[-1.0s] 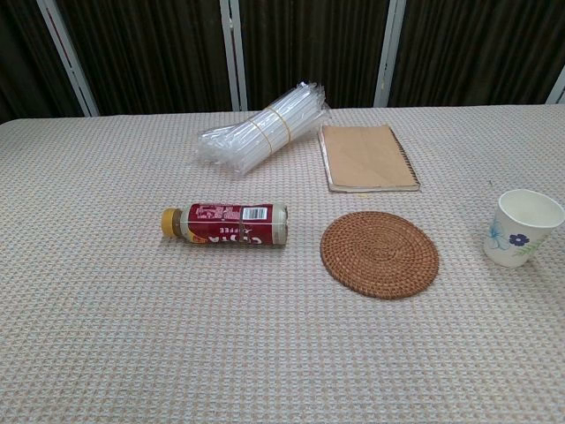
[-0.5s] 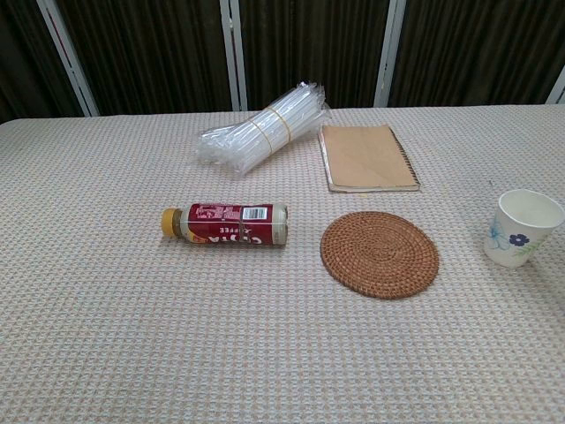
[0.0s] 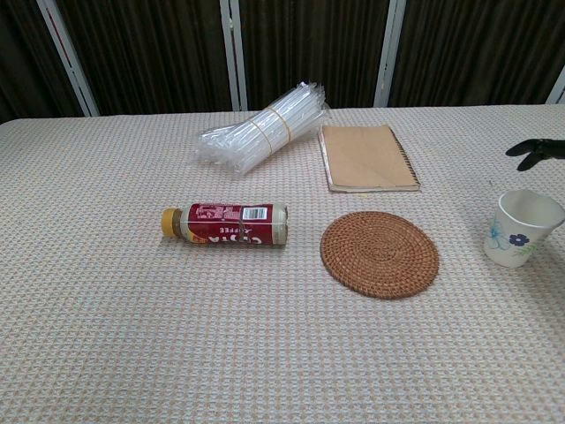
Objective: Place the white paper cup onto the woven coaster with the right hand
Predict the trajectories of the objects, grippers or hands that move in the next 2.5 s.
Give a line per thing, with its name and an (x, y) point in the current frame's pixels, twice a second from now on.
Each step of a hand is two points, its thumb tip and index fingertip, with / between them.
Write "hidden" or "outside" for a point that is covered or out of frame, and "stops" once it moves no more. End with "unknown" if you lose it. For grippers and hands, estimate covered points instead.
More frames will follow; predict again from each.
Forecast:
white paper cup: (522, 227) (519, 231) (484, 214) (376, 189) (381, 210) (382, 212)
right hand: (563, 225)/(506, 154) (521, 232)/(483, 185) (486, 212)/(448, 170) (377, 192)/(338, 150) (396, 222)/(346, 159) (419, 236)/(350, 139)

